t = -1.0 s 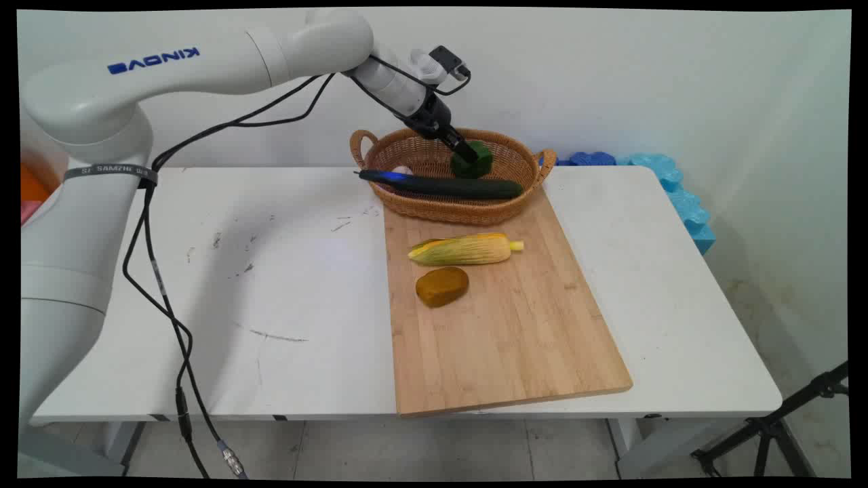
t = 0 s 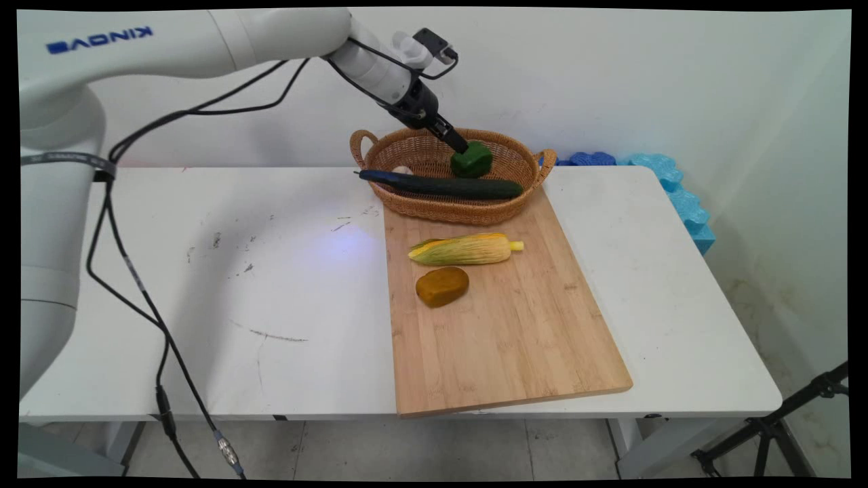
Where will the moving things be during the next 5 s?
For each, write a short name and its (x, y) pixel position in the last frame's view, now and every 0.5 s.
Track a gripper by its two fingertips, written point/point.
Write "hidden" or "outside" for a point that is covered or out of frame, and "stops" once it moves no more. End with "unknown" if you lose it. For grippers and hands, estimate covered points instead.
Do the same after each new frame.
brown potato: (442, 286) (442, 286) (442, 286) (442, 286) (442, 286) (442, 286) (442, 283) (447, 287) (458, 262) (454, 219) (440, 172)
robot gripper: (464, 152)/(460, 138) (460, 161)/(456, 146) (460, 205)/(456, 186) (456, 256)/(452, 233) (450, 288)/(446, 263) (445, 302)/(442, 275) (442, 300)/(439, 275) (448, 306)/(444, 280) (460, 281)/(456, 255) (456, 235)/(452, 213) (444, 188)/(440, 168)

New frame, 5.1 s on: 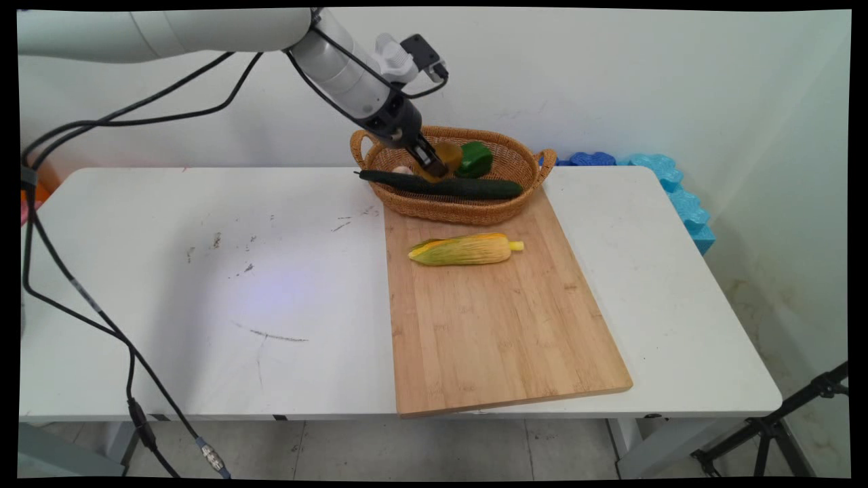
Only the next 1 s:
brown potato: (437, 160) (428, 144) (426, 141)
robot gripper: (441, 175)/(437, 156) (432, 157)/(428, 139) (430, 155)/(426, 137)

